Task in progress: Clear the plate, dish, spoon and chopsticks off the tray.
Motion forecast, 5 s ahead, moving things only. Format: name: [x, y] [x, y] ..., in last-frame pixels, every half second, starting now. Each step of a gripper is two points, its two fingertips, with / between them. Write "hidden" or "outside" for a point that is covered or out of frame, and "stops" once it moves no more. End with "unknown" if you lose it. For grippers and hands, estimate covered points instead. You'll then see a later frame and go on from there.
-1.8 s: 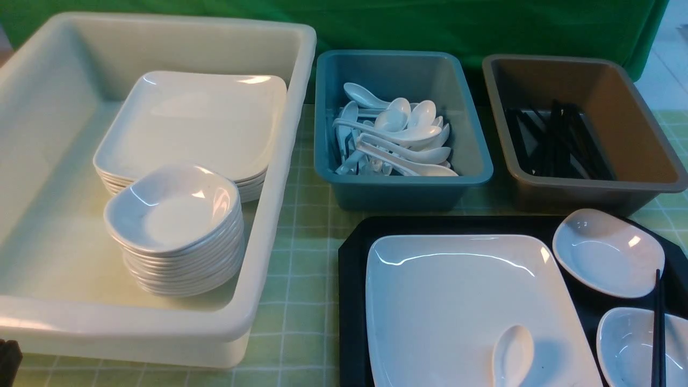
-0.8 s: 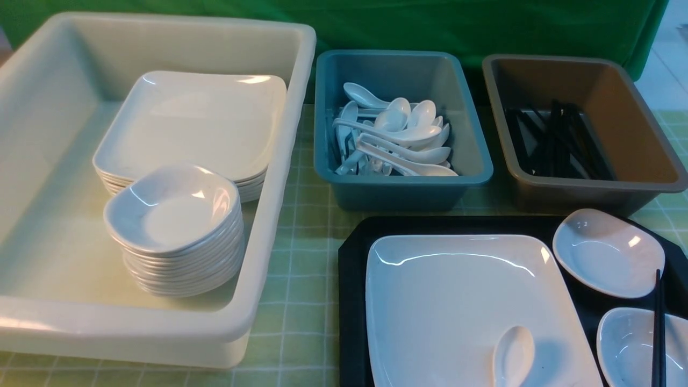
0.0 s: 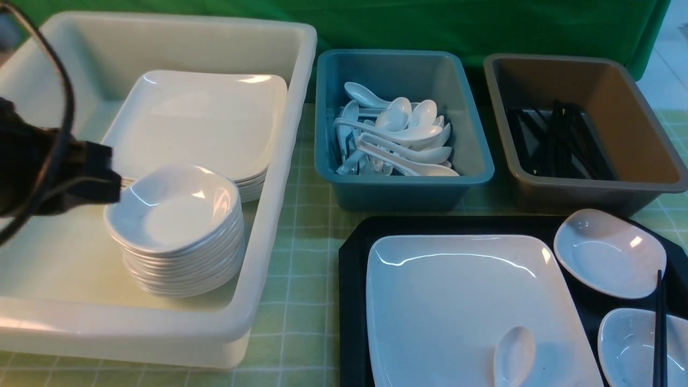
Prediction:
black chopsticks: [659, 333] [659, 333] [659, 333] [659, 333] [665, 292] [675, 222] [663, 132] [624, 114] [598, 140] [590, 145] [590, 145]
robot's left gripper: [119, 182]/[119, 182] [377, 288]/[377, 288] [547, 265]/[547, 265] [548, 248]/[549, 248] [545, 247]/[545, 247] [563, 180]/[563, 180] [517, 67]/[517, 67] [502, 122]/[502, 122] [490, 296]/[490, 296] outside outside
robot's right gripper: outside [684, 303]/[684, 303] outside [654, 353]/outside [655, 371]/[663, 374] [662, 296]/[669, 298] [661, 25]/[668, 26] [615, 69]/[622, 71] [639, 88]/[645, 88] outside outside

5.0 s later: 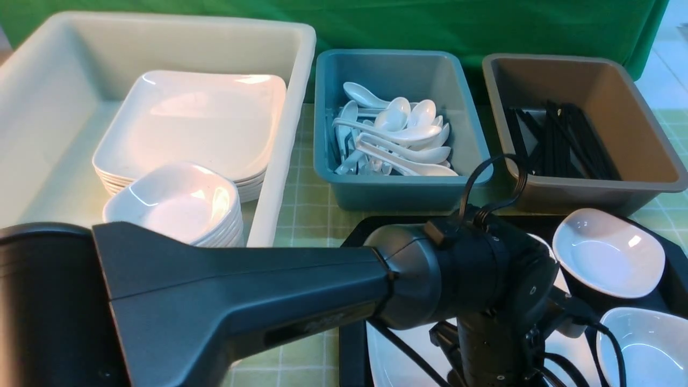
white soup spoon: hidden [529, 376] [436, 80] [410, 129] [410, 132] [410, 132] [410, 132] [410, 132] [410, 132] hidden hidden
small white dish: [649, 353] [649, 353] [649, 353] [649, 353] [649, 353] [649, 353] [646, 329] [637, 269] [629, 210] [438, 209] [246, 208]
robot's left gripper: outside [531, 372]/[540, 379] [427, 103]/[433, 104] [389, 95]/[420, 98] [450, 125]/[450, 125] [488, 265]/[488, 265] [500, 341]/[500, 341] [500, 333]/[500, 333] [407, 148]/[407, 148] [40, 54]/[40, 54] outside
robot's right gripper: outside outside [634, 174]/[634, 173] [622, 100]/[623, 99] [662, 331]/[664, 331] outside outside outside [625, 231]/[628, 230] [245, 123]/[248, 121] [157, 200]/[169, 189]

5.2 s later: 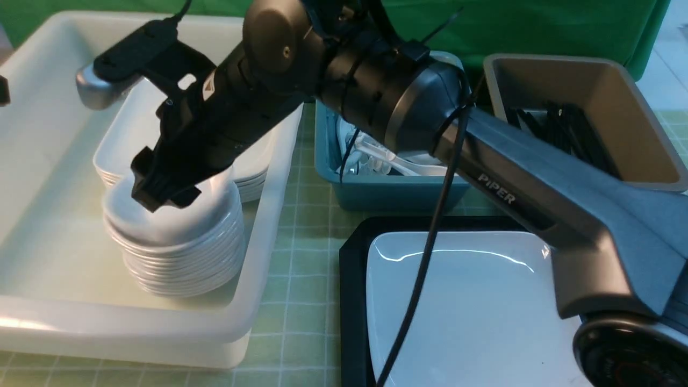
small white dish: hidden hidden [608, 254] [610, 255] [622, 245] [546, 176] [215, 81] [164, 180] [170, 199] stops
robot's left gripper: [3, 83]/[3, 83] [143, 93]/[143, 93] [431, 251]/[431, 251] [423, 272]/[423, 272] [425, 264]/[426, 265] [405, 138]/[405, 138] [42, 64]/[42, 64] outside [60, 100]/[60, 100] [271, 200]/[271, 200] [382, 249]/[382, 249]
robot's right gripper: [146, 214]/[176, 186] [355, 88]/[360, 84] [625, 303]/[660, 286] [604, 316]/[635, 293] [604, 294]/[611, 288] [546, 175]/[548, 173] [196, 125]/[198, 122] [142, 214]/[155, 199] [254, 109]/[282, 83] [618, 217]/[619, 217] [552, 261]/[576, 267]

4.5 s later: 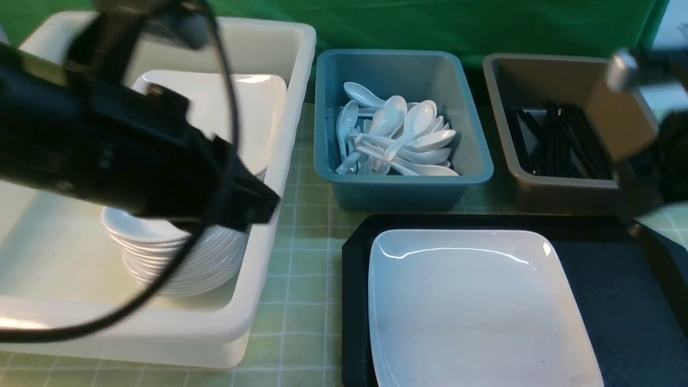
white square plate: [480, 317] [480, 317] [480, 317] [494, 295] [508, 227] [444, 59] [257, 17] [228, 17] [201, 21] [184, 43] [188, 66]
black tray: [532, 312] [532, 312] [532, 312] [523, 312] [517, 313] stops
robot's left gripper: [271, 200]/[271, 200] [382, 249]/[382, 249] [379, 249]/[379, 250] [370, 248]/[370, 248] [288, 161]/[288, 161] [118, 77]/[118, 77] [78, 77]/[78, 77] [84, 78]/[84, 78] [86, 80]/[86, 80] [78, 89]/[79, 89] [78, 90]/[78, 89]
robot's right gripper: [618, 217]/[619, 217] [552, 261]/[576, 267] [512, 257]/[533, 261] [526, 243]/[532, 244] [578, 142]/[580, 142] outside outside outside outside outside outside

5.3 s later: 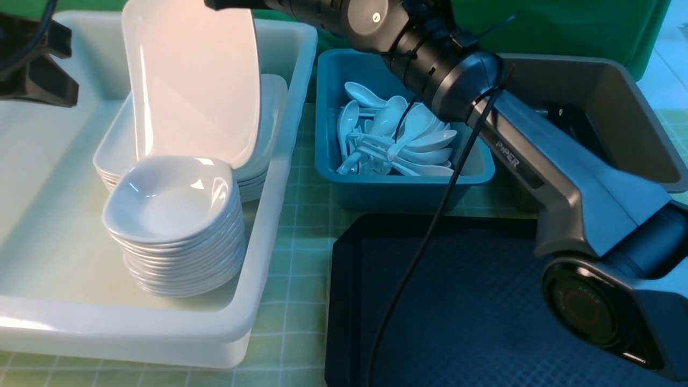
white square plate: [193, 81] [188, 83] [186, 105] [185, 127] [185, 127] [187, 126] stops
robot's left gripper: [78, 89]/[78, 89] [78, 90]/[78, 90] [76, 82]/[77, 82] [69, 115]/[69, 115] [88, 86]/[88, 86] [114, 109]/[114, 109] outside outside outside outside outside
robot's right gripper: outside outside [238, 25]/[256, 18] outside outside [640, 33]/[642, 32] outside outside outside outside outside

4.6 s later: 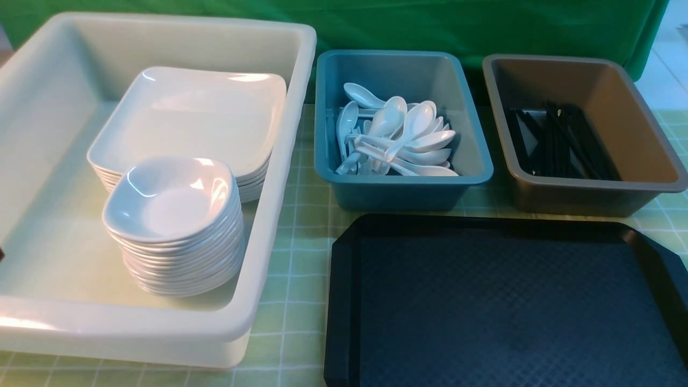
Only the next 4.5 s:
robot's left gripper: outside outside [3, 350]/[3, 350] stops

